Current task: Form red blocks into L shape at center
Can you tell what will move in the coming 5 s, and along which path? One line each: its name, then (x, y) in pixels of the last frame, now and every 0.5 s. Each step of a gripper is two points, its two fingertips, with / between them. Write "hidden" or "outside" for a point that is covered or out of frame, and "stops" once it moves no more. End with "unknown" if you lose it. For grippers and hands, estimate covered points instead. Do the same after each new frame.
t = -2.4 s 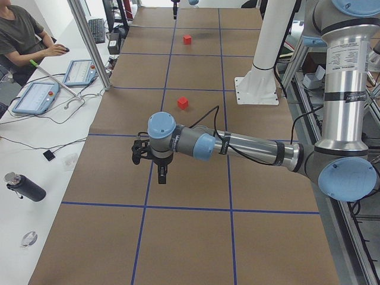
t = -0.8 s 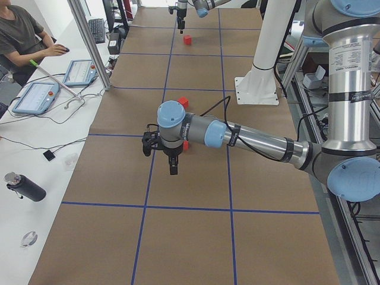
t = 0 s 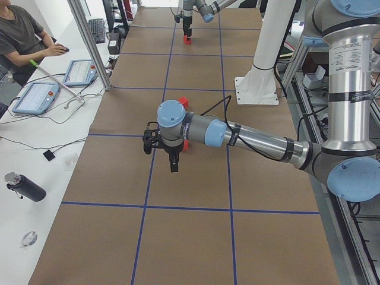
red cube: (187, 40) (186, 40) (185, 44) (183, 57) (182, 70) (186, 82) (188, 86) (188, 86) (189, 87) (189, 87) hidden
robot's left gripper: (175, 169)/(174, 150) (175, 169)/(174, 149) (175, 167)/(175, 148) (175, 169)/(175, 149) (177, 165)/(177, 146) (178, 164)/(178, 145) (178, 164)/(178, 145) (178, 163)/(178, 144) (177, 162)/(178, 142) (180, 143)/(178, 125) (188, 111)/(182, 98)
robot's right gripper: (188, 40)/(185, 36) (188, 41)/(186, 38) (183, 42)/(182, 39) (178, 57)/(178, 54) (182, 75)/(182, 72) (184, 86)/(186, 82) (186, 87)/(187, 83) (187, 88)/(188, 84) (187, 89)/(189, 83) (187, 81)/(188, 74) (184, 58)/(186, 53)

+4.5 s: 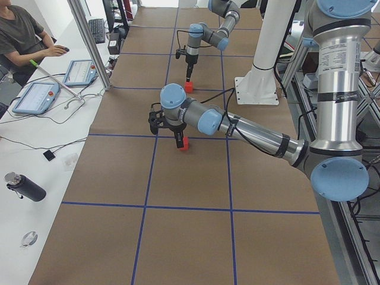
red cube: hidden hidden hidden (183, 103) (183, 103) (183, 103) (182, 103) (181, 100) (179, 95) (178, 91) (178, 90)
robot's left gripper: (180, 144)/(178, 126) (188, 112)/(182, 98) (192, 98)/(184, 88) (186, 99)/(177, 90) (187, 103)/(178, 94) (186, 104)/(177, 96) (185, 106)/(176, 99) (183, 105)/(178, 101) (179, 96)/(176, 91) (172, 91)/(172, 85) (173, 89)/(174, 84)
robot's right gripper: (187, 81)/(188, 75) (184, 59)/(186, 54) (185, 51)/(187, 46) (186, 47)/(188, 42) stops

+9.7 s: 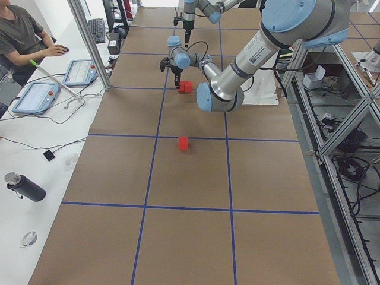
robot's left gripper: (178, 89)/(179, 84) (178, 89)/(179, 84) (178, 89)/(179, 81) (179, 90)/(181, 81) (180, 115)/(181, 104) (177, 136)/(178, 124) (175, 144)/(176, 133) (176, 147)/(175, 134) (177, 148)/(176, 136) (178, 147)/(177, 137) (180, 147)/(179, 138)

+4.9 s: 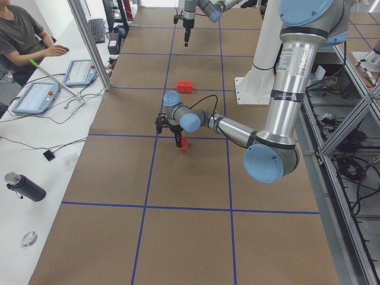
red cube: (183, 143) (183, 132) (183, 121) (181, 110) (175, 99) (174, 92) (177, 91) stops
robot's left gripper: (179, 147)/(179, 137) (181, 144)/(180, 137) (182, 130)/(181, 123) (179, 109)/(173, 105) (175, 99)/(168, 97) (179, 93)/(171, 92) (182, 92)/(174, 91) stops

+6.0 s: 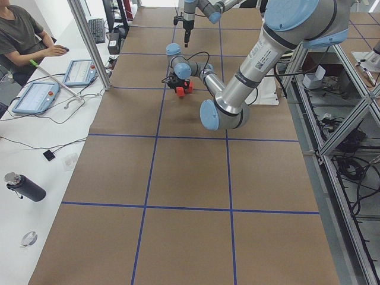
robot's left gripper: (184, 93)/(177, 93) (184, 93)/(177, 93) (184, 93)/(176, 93) (184, 93)/(176, 93) (186, 92)/(173, 91) (186, 90)/(173, 90) (190, 94)/(177, 94) (194, 96)/(181, 95) (194, 95)/(181, 94) (194, 95)/(181, 95) (196, 98)/(183, 97)

